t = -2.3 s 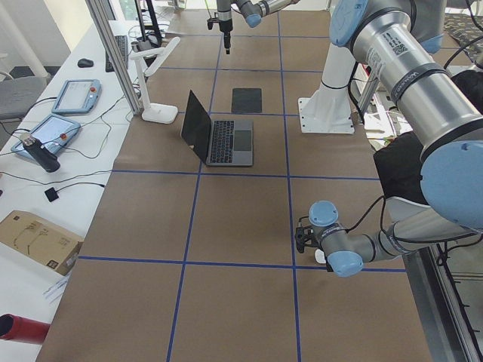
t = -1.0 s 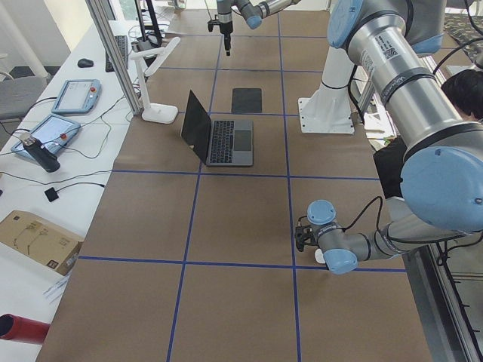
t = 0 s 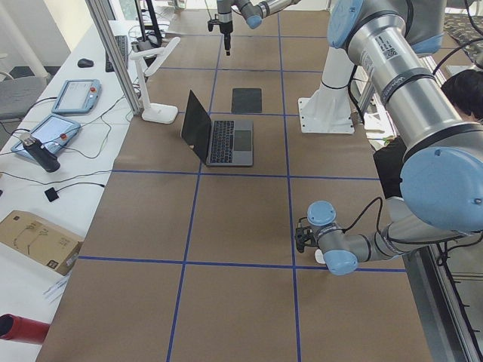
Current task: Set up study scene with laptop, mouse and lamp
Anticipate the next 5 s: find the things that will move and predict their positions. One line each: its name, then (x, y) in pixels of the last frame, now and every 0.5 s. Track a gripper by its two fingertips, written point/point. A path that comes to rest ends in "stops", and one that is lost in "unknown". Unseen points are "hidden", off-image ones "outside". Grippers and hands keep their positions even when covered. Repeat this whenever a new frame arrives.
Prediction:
white computer mouse: (329, 256) (328, 248) (327, 242) hidden (296, 159) (276, 130) (259, 106) (249, 95) stops
robot's left gripper: (331, 265)/(329, 248) (330, 262)/(329, 247) (327, 237)/(324, 223) (320, 205)/(316, 193) (296, 163)/(292, 153) (275, 129)/(271, 121) (259, 110)/(256, 103) (249, 100)/(246, 93) stops

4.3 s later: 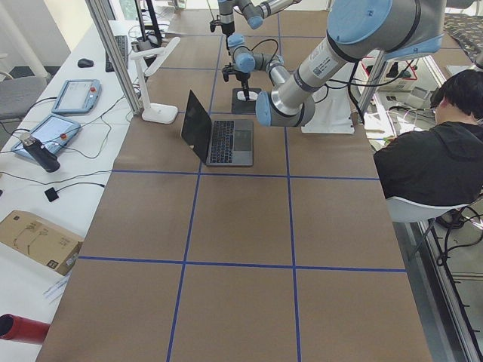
robot's left gripper: (248, 101)/(247, 94) (248, 102)/(247, 94) (245, 100)/(244, 89) (241, 110)/(240, 97) (242, 145)/(244, 131) (219, 190)/(224, 173) (196, 253)/(206, 229) (196, 271)/(206, 244) (197, 274)/(205, 247) stops
robot's right gripper: (231, 56)/(232, 49) (231, 56)/(232, 49) (230, 55)/(232, 48) (227, 54)/(228, 47) (225, 48)/(227, 41) (222, 38)/(224, 31) (228, 23)/(229, 17) (239, 13)/(240, 8) (244, 12)/(246, 7) stops

